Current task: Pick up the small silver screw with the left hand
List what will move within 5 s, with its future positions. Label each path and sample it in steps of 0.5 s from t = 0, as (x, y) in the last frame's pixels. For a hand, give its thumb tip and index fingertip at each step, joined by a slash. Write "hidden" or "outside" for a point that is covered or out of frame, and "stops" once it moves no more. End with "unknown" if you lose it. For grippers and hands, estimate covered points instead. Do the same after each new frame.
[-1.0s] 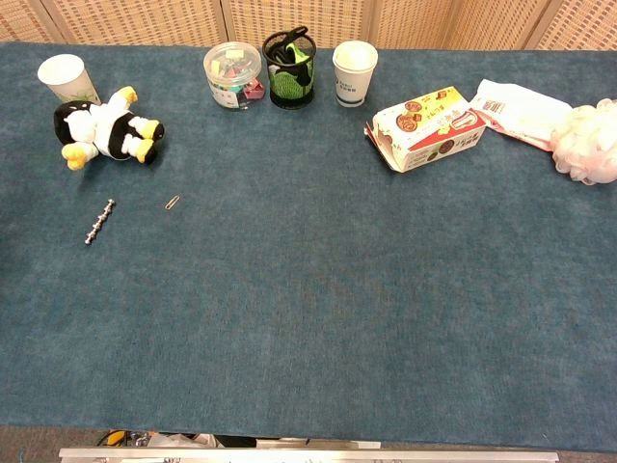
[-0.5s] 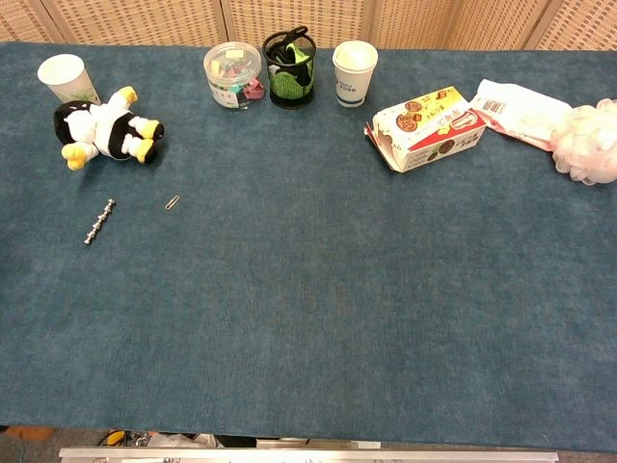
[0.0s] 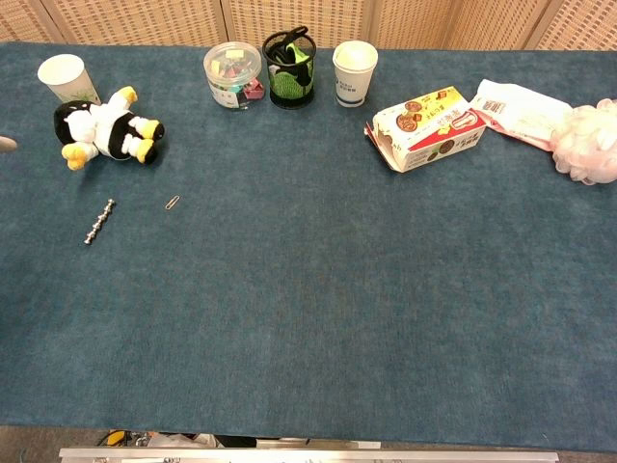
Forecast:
small silver screw: (99, 222) (99, 222) (99, 222) (99, 221) (97, 215) (94, 205) (94, 201) (94, 201) (94, 201) (92, 205) (92, 206)
left robot hand: (0, 181)/(15, 146) (56, 213)/(101, 195) (65, 231)/(112, 219) (55, 244)/(100, 235) (48, 237)/(89, 229) (43, 218)/(80, 209) (46, 206)/(79, 193) (71, 194)/(99, 181) (85, 198)/(109, 188) (91, 209)/(113, 199) (82, 199)/(99, 187)

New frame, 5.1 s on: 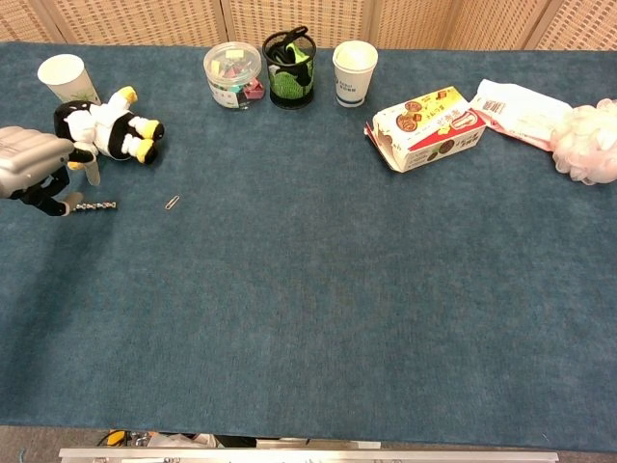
small silver screw: (92, 206) (92, 206) (92, 206) (92, 206) (92, 206) (92, 206) (91, 205) (90, 206) (88, 205) (87, 200) (95, 188)
left robot hand: (80, 196)/(95, 183) (79, 205)/(88, 182) (80, 207)/(83, 190) (81, 211)/(81, 196) (83, 214)/(82, 200) (82, 214)/(80, 203) (82, 213)/(78, 204) (81, 212)/(77, 204) (79, 211)/(75, 203) (77, 204)/(73, 197) (83, 191)/(80, 183)

